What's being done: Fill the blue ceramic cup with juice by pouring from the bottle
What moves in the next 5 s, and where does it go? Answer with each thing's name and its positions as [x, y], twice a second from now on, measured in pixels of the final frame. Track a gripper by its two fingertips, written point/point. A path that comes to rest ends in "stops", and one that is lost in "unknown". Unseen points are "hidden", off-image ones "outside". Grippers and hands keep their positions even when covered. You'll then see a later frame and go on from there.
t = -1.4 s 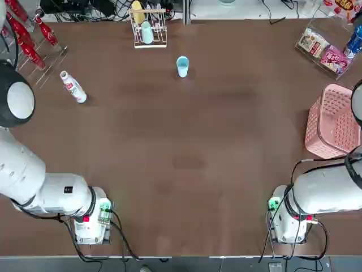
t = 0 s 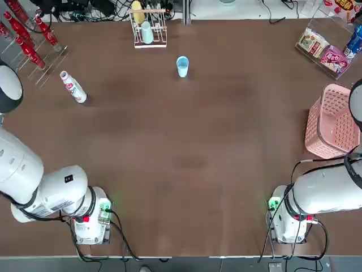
left gripper: outside outside outside [49, 66]/[52, 51] [53, 81]/[56, 64] [62, 88]/[64, 72] [69, 94]/[71, 77] [74, 93]/[77, 76] [78, 94]/[81, 78] [81, 94]/[84, 79] [82, 93]/[84, 81]
right gripper: outside outside outside [213, 64]/[216, 48] [196, 77]/[199, 62] [193, 74]/[196, 59] [191, 75]/[195, 60] [189, 75]/[193, 60] [187, 77]/[190, 61] [184, 79]/[187, 64] [182, 79]/[185, 65]

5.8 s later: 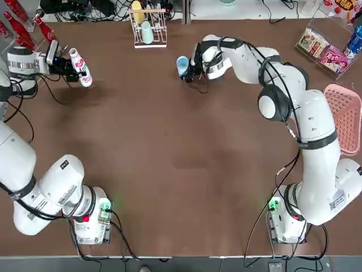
white juice bottle with pink label: [81, 68] [98, 56] [117, 49] [133, 43] [142, 42] [148, 45] [154, 48] [158, 50] [162, 52] [164, 54] [165, 56]
left gripper: [86, 74]/[86, 64] [103, 62]/[102, 52] [122, 56]/[121, 46] [137, 50]/[137, 40] [146, 50]/[145, 39] [152, 52]/[150, 42] [158, 55]/[156, 44] [161, 57]/[159, 46] [164, 61]/[163, 49] [165, 63]/[165, 51] [166, 65]/[166, 52]

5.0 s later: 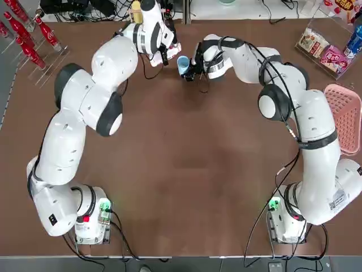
white juice bottle with pink label: [165, 56] [165, 57] [166, 56] [166, 54] [165, 52] [165, 52] [166, 52] [167, 52] [165, 52] [152, 46] [140, 40]
left gripper: [166, 65]/[166, 52] [165, 67]/[167, 54] [165, 67]/[168, 54] [164, 65]/[169, 53] [164, 63]/[168, 51] [163, 62]/[168, 50] [165, 62]/[168, 50] [168, 63]/[168, 50] [167, 62]/[166, 49] [155, 55]/[154, 43] [142, 48]/[142, 37]

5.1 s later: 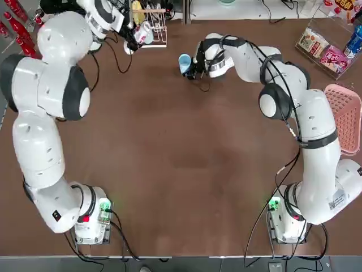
white juice bottle with pink label: [137, 39] [120, 42] [102, 45] [88, 51] [83, 57] [78, 63] [75, 69] [76, 75] [78, 79] stops
left gripper: [140, 47]/[139, 36] [123, 50]/[123, 39] [107, 53]/[106, 42] [93, 58]/[93, 47] [88, 63]/[88, 52] [83, 69]/[83, 58] [81, 75]/[81, 64] [81, 81]/[81, 71] [84, 85]/[84, 75] stops
right gripper: [183, 75]/[186, 64] [183, 75]/[186, 64] [183, 76]/[186, 63] [185, 76]/[188, 62] [188, 74]/[192, 60] [192, 72]/[196, 58] [206, 61]/[209, 46] [221, 43]/[224, 26] [236, 23]/[238, 7] [259, 10]/[261, 1] outside

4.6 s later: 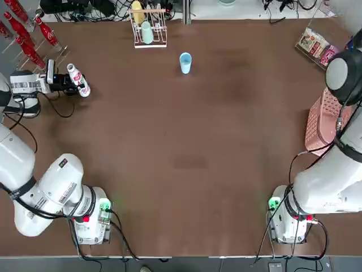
left gripper: [84, 86]/[84, 76] [84, 87]/[84, 74] [81, 89]/[81, 72] [78, 91]/[77, 71] [72, 92]/[71, 71] [64, 92]/[64, 73] [55, 77]/[56, 59] [53, 52]/[55, 35] outside outside outside

